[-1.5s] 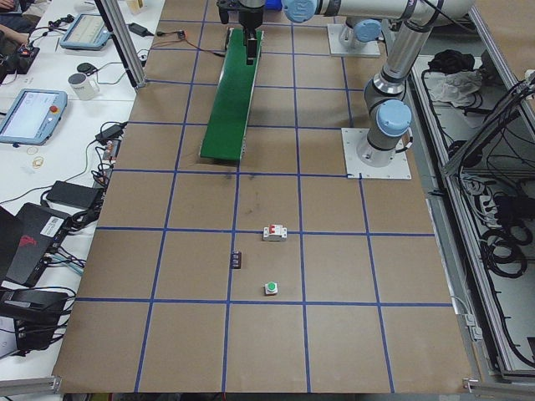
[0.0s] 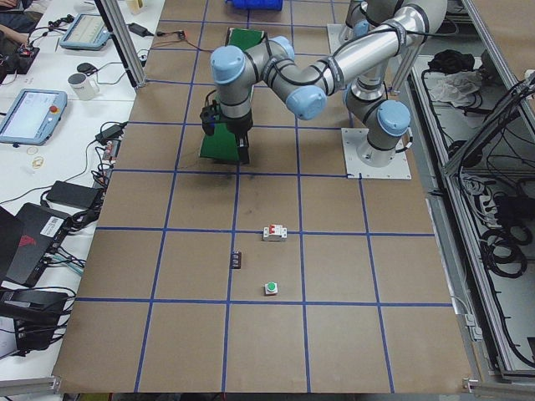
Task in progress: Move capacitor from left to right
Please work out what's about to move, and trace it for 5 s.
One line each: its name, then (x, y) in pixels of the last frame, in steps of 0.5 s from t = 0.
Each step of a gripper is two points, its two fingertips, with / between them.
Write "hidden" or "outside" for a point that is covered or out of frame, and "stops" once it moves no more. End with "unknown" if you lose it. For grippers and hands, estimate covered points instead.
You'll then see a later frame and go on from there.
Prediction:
robot's left gripper: (246, 165)/(244, 143) (247, 231)/(247, 206) (236, 259)/(237, 233) (233, 265)/(234, 240) (229, 265)/(230, 240) (227, 266)/(228, 241) (229, 267)/(230, 242) (229, 269)/(230, 245) (229, 270)/(231, 246) (229, 270)/(231, 247) (232, 267)/(233, 252)

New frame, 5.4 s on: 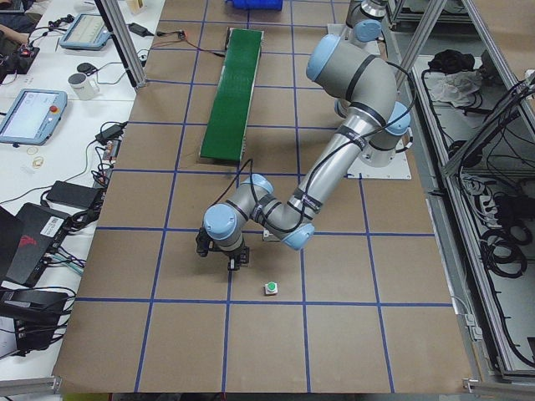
dark cylindrical capacitor: (245, 255) (232, 219) (222, 181) (222, 138) (221, 122) (221, 126) (221, 131) (225, 133) (227, 136) (228, 139) (230, 130)
robot's left gripper: (237, 264)/(238, 249) (230, 243)/(230, 227) (212, 180)/(212, 167) (214, 136)/(212, 125) (222, 125)/(216, 116) (220, 128)/(210, 121) (218, 140)/(206, 135) (222, 141)/(210, 137) (227, 144)/(214, 141) (233, 155)/(216, 152) (233, 149)/(212, 145)

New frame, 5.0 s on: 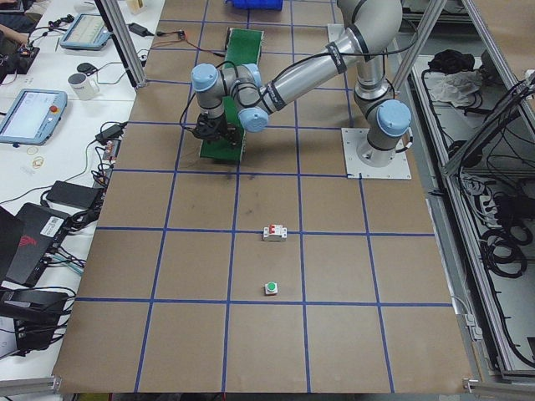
dark cylindrical capacitor: (230, 129) (231, 122) (233, 115) (234, 107) (236, 102) (237, 95) (239, 88) (240, 81) (241, 75) (243, 69) (244, 63)
robot's left gripper: (233, 149)/(212, 145) (235, 137)/(214, 133) (237, 108)/(216, 98) (235, 102)/(223, 86) (236, 102)/(229, 85) (238, 95)/(234, 78) (244, 85)/(241, 68) (246, 84)/(243, 66) (246, 81)/(244, 63) (249, 71)/(248, 54) (250, 68)/(250, 51)
robot's right gripper: outside outside (264, 13)/(264, 2) (255, 28)/(255, 18) (252, 33)/(254, 25) (250, 34)/(253, 27) (248, 34)/(251, 27) (248, 39)/(249, 33) stops

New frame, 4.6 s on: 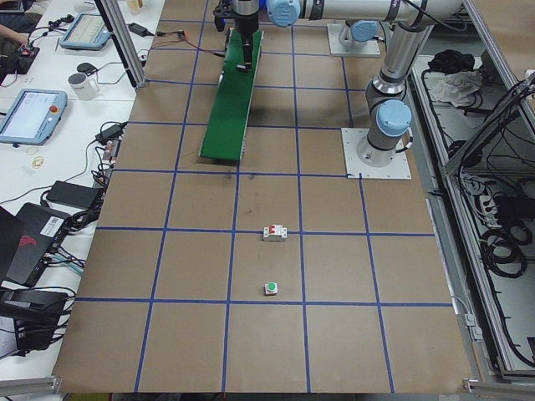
dark cylindrical capacitor: (243, 68) (244, 62) (246, 56) (247, 50) hidden hidden hidden hidden hidden hidden hidden
robot's right gripper: (244, 39)/(248, 33) (244, 39)/(247, 33) (243, 42)/(246, 35) (242, 47)/(246, 39) (245, 49)/(248, 42) (248, 42)/(248, 38) (243, 13)/(243, 8) outside outside outside outside

